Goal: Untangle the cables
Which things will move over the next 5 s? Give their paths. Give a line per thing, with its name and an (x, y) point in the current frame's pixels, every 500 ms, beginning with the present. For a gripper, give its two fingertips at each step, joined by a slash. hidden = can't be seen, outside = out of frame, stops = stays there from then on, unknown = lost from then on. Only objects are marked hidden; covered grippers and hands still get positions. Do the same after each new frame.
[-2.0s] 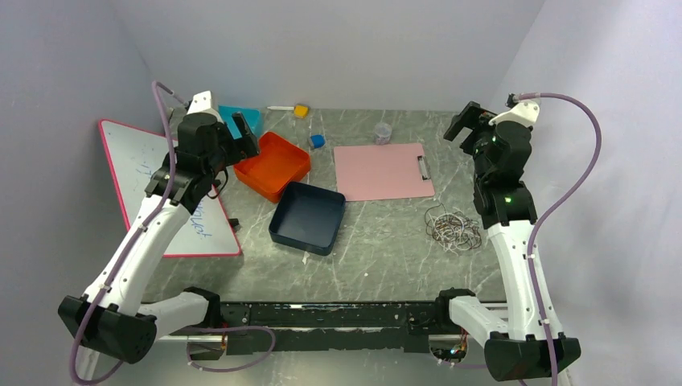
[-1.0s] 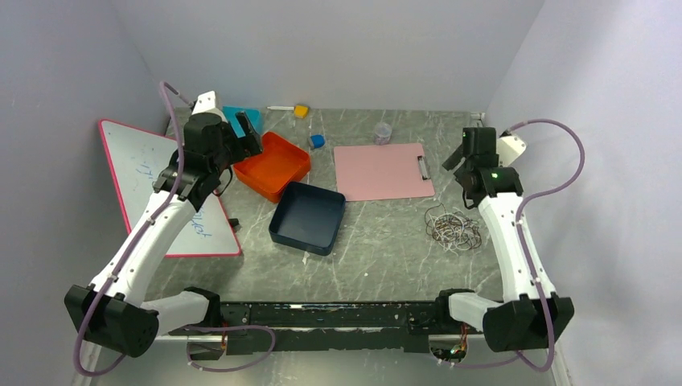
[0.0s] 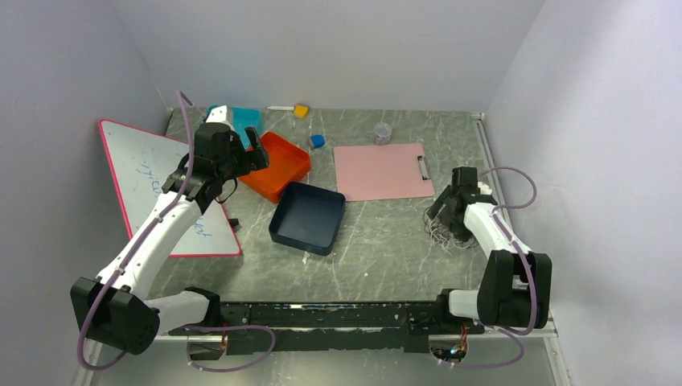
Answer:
tangled cable bundle: (451, 229) (423, 227) (410, 225) (407, 222) (397, 221) (373, 218) stops
white cable: (451, 230) (423, 227) (410, 225) (407, 222) (397, 220) (373, 217) stops
thin dark brown cable: (450, 227) (423, 226) (410, 224) (407, 221) (397, 220) (373, 217) stops
robot's left gripper: (237, 162)/(266, 154) (239, 164)/(268, 156) (239, 166)/(268, 157) (241, 168)/(269, 160) (244, 166)/(272, 158) (249, 167)/(277, 160) (295, 151)/(319, 155) (346, 173)/(359, 181) (349, 184)/(360, 191) (355, 189)/(358, 190) (357, 187)/(357, 187)
robot's right gripper: (434, 219)/(455, 235) (385, 221)/(406, 228) (373, 200)/(399, 206) (427, 190)/(452, 204) (396, 210)/(416, 223) (377, 198)/(401, 207) (382, 183)/(407, 189) (387, 192)/(410, 199) (389, 197)/(411, 205) (390, 196)/(411, 205) (394, 189)/(416, 199)

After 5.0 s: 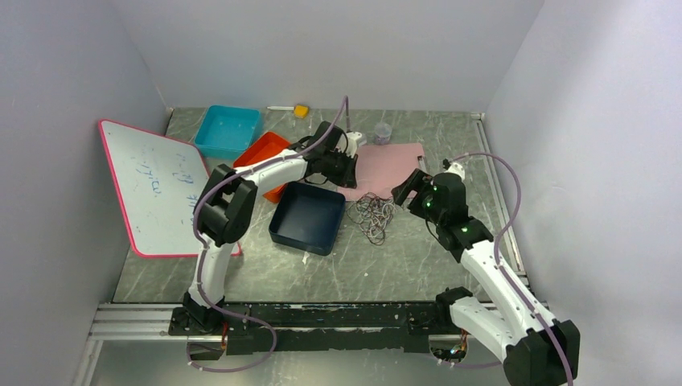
tangled cable bundle: (372, 218) (376, 216) (370, 216) (365, 217) (366, 214) (373, 206) (381, 204) (383, 207) (377, 211) (368, 220) (368, 220)
white cable: (372, 215) (374, 208) (370, 200) (367, 196) (368, 188) (372, 175) (373, 161) (371, 154) (365, 160) (360, 174) (362, 175)
robot's left gripper: (357, 187)/(357, 187) (369, 181)/(369, 182) (374, 163)/(374, 163) (373, 160)/(373, 160) (372, 149)/(372, 149) (377, 130)/(378, 130) (372, 108)/(372, 108) (351, 97)/(351, 97) (345, 95)/(345, 95) (349, 96)/(349, 96) (351, 99)/(351, 99)
robot's right gripper: (394, 190)/(415, 200) (402, 177)/(428, 186) (389, 180)/(411, 183) (370, 175)/(388, 173) (351, 186)/(365, 180) (365, 179)/(376, 179) (386, 191)/(398, 194) (391, 198)/(406, 203) (390, 193)/(409, 197) (384, 188)/(406, 183) (358, 196)/(372, 186)

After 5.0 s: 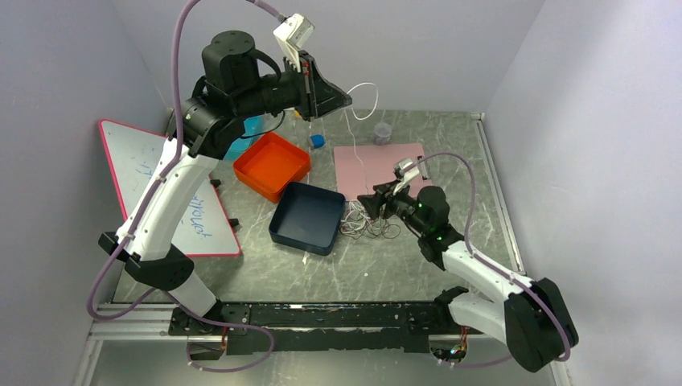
tangled cable bundle: (368, 220) (368, 220) (375, 231) (380, 238) (378, 233) (377, 228) (376, 226) (378, 228) (384, 229) (390, 227) (389, 221)
white cable: (362, 175) (365, 176) (374, 189) (380, 202) (377, 209) (375, 213) (376, 216) (378, 218) (384, 219) (395, 210) (400, 197)
thin dark brown cable: (373, 222) (373, 222) (379, 232) (383, 238) (382, 233) (381, 230) (380, 228) (381, 229) (386, 230) (390, 227) (390, 220)
robot's left gripper: (351, 99)/(351, 99) (352, 101)/(353, 101) (367, 107)/(367, 107) (367, 133)/(372, 135) (333, 151)/(345, 153) (358, 184)/(368, 189) (369, 195)/(376, 202) (378, 205)/(385, 213) (384, 212)/(390, 218) (382, 229)/(387, 234) (382, 234)/(383, 235)
robot's right gripper: (358, 196)/(372, 187) (364, 190)/(364, 190) (368, 208)/(368, 208) (384, 209)/(384, 209) (380, 205)/(380, 205) (381, 193)/(381, 193) (380, 193)/(380, 193) (381, 192)/(381, 192) (385, 190)/(385, 190) (399, 167)/(399, 167) (415, 149)/(415, 149)

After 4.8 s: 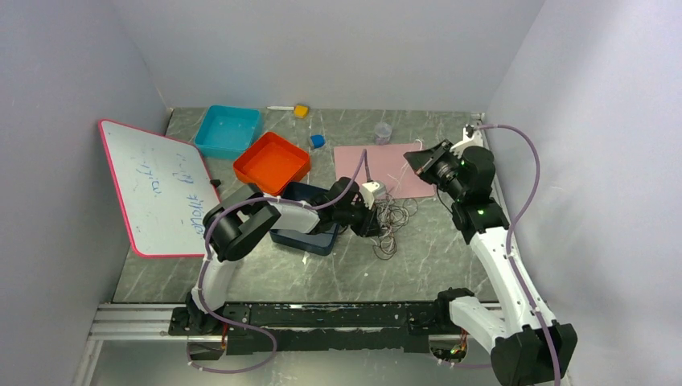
tangled cable bundle: (388, 222) (391, 219) (391, 218) (392, 217) (391, 217) (389, 217) (386, 217) (378, 215) (371, 227) (363, 230) (362, 229)
white cable: (396, 200) (406, 189) (411, 186) (417, 184) (419, 181) (417, 176) (416, 172) (405, 175) (382, 214) (373, 222) (366, 225)
thin dark brown cable: (389, 222) (391, 218) (392, 217) (393, 216) (392, 215) (390, 215) (387, 215) (380, 213) (373, 223) (366, 226) (366, 225)
robot's left gripper: (382, 234)/(383, 235) (385, 230)/(386, 231) (390, 224)/(391, 226) (391, 223)/(393, 226) (379, 234)/(381, 236) (364, 242)/(365, 243) (375, 225)/(376, 225) (370, 225)/(371, 225) (363, 232)/(368, 236) (359, 200)/(372, 211) (345, 196)/(358, 203)
robot's right gripper: (407, 154)/(407, 154) (431, 140)/(431, 140) (448, 131)/(448, 131) (457, 130)/(457, 130) (453, 150)/(453, 150) (445, 160)/(445, 160) (448, 112)/(448, 112) (438, 117)/(439, 117) (427, 160)/(444, 168) (422, 171)/(442, 180) (375, 203)/(395, 208)

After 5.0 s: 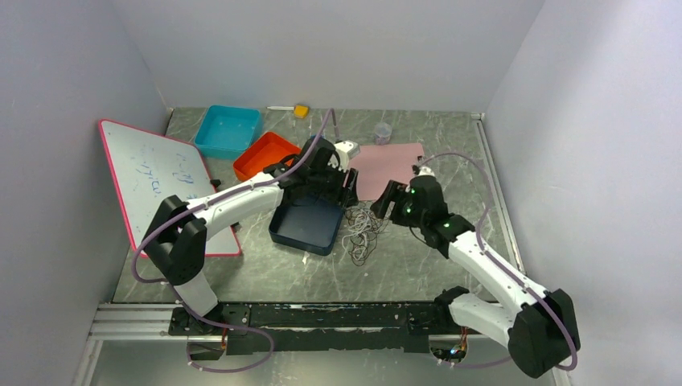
tangled cable bundle: (362, 229) (366, 228) (370, 227) (374, 227) (376, 227) (376, 224) (376, 221) (377, 223) stops
thin dark brown cable: (365, 225) (369, 222) (373, 221) (376, 220) (378, 220) (378, 214) (379, 204) (383, 192) (387, 179) (385, 162) (372, 138)
robot's left gripper: (345, 196)/(358, 203) (345, 194)/(359, 202) (345, 192)/(358, 199) (359, 189)/(368, 197) (365, 203)/(371, 209) (368, 211)/(368, 211) (378, 188)/(379, 189) (385, 184)/(385, 184) (396, 156)/(396, 156) (388, 105)/(388, 105) (355, 62)/(355, 62)
robot's right gripper: (373, 206)/(393, 212) (389, 221)/(393, 222) (414, 227)/(416, 228) (411, 227)/(413, 227) (411, 228)/(412, 229) (409, 222)/(413, 224) (404, 191)/(418, 197) (381, 187)/(394, 190) (375, 206)/(388, 210) (385, 214)/(398, 220) (386, 215)/(400, 222)

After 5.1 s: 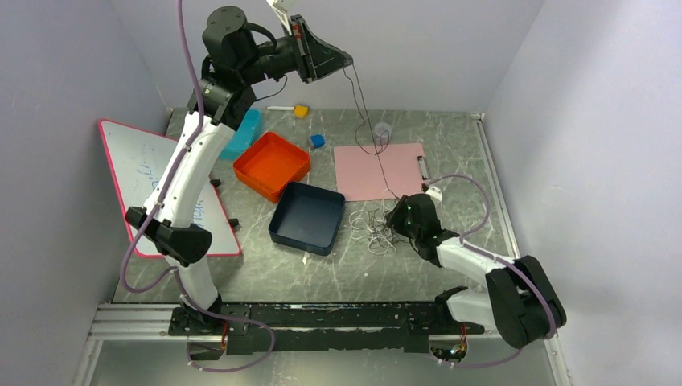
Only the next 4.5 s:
tangled cable bundle: (378, 228) (382, 228) (384, 227) (394, 225) (401, 225) stops
white cable: (374, 229) (377, 228) (378, 227) (389, 224) (399, 222) stops
thin dark brown cable: (369, 131) (326, 100) (320, 98) (325, 100) (230, 72) (259, 65) (259, 76) (263, 94) (276, 106) (277, 109)
robot's left gripper: (352, 59)/(352, 59) (290, 17)/(290, 17) (274, 12)/(274, 12) (274, 17)/(274, 18) outside (236, 15)/(237, 15) (242, 30)/(242, 30) (248, 44)/(248, 44) (256, 56)/(256, 56) (260, 67)/(260, 67)
robot's right gripper: (388, 216)/(400, 221) (390, 220)/(402, 226) (393, 221)/(403, 226) (414, 218)/(414, 219) (420, 226)/(420, 226) (422, 201)/(432, 209) (427, 188)/(446, 200) (432, 176)/(454, 186) (430, 174)/(455, 183) (420, 170)/(445, 175)

